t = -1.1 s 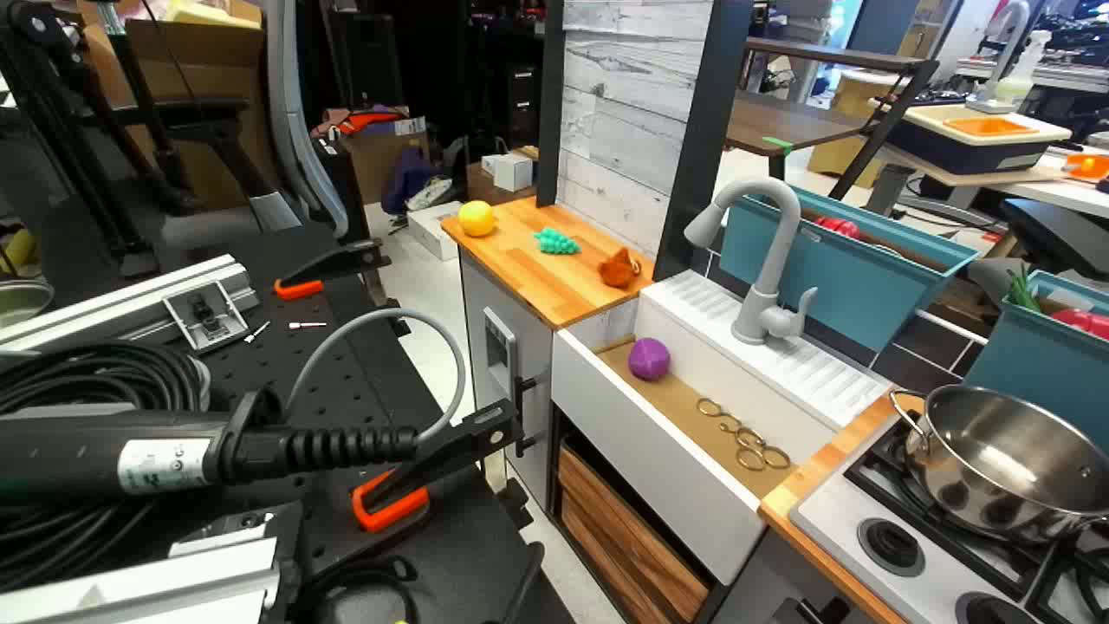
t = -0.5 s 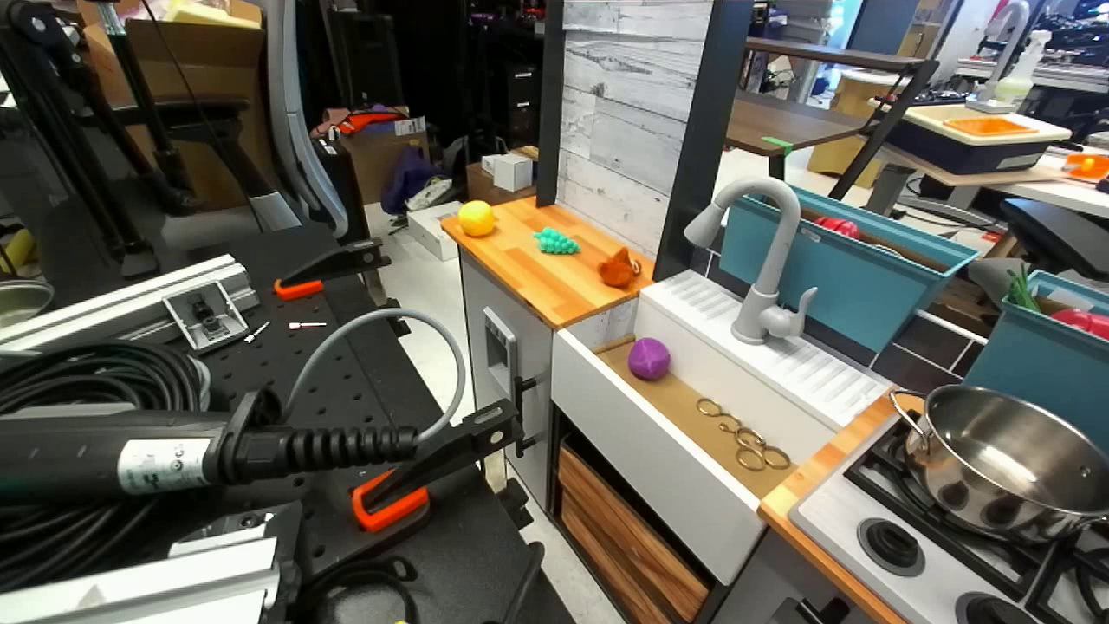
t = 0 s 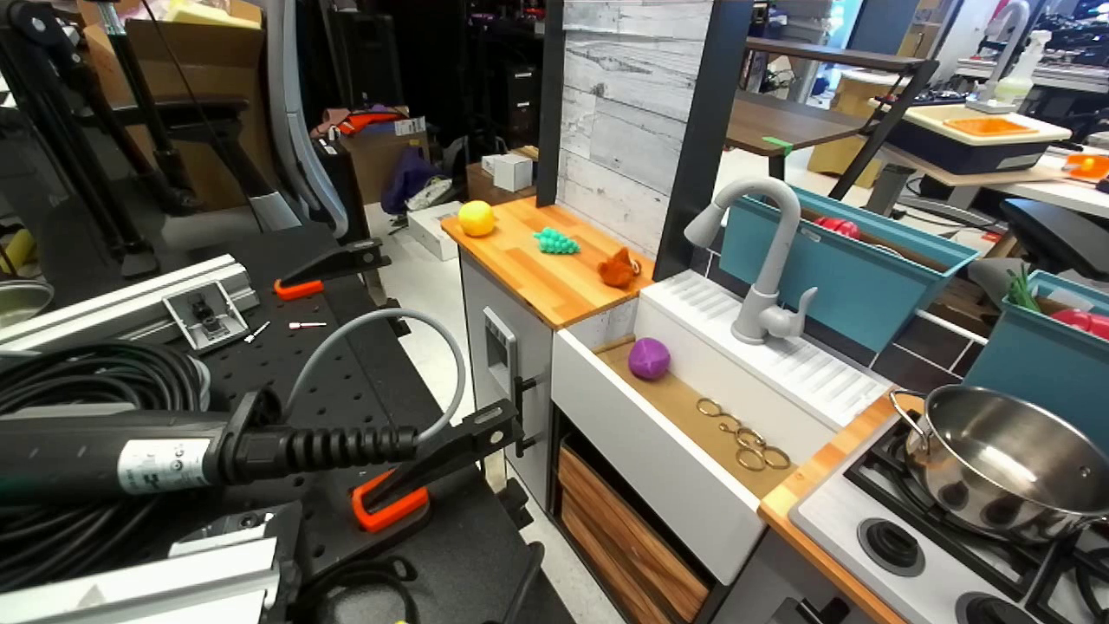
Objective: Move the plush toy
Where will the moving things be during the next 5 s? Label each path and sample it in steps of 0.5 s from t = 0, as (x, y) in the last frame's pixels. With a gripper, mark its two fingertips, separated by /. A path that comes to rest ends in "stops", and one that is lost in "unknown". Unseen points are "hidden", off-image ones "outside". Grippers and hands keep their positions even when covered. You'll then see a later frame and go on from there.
brown plush toy: (619, 269) (619, 269) (619, 269) (619, 269) (619, 269) (619, 269) (619, 269) (612, 268) (594, 255) (567, 249) (552, 283)
gripper: outside outside outside (574, 190)/(520, 162) (609, 235)/(570, 207) (625, 256)/(593, 230) (632, 270)/(604, 244) (625, 288)/(608, 272) (607, 261)/(601, 257) (572, 259)/(567, 255) (560, 295)/(556, 291)

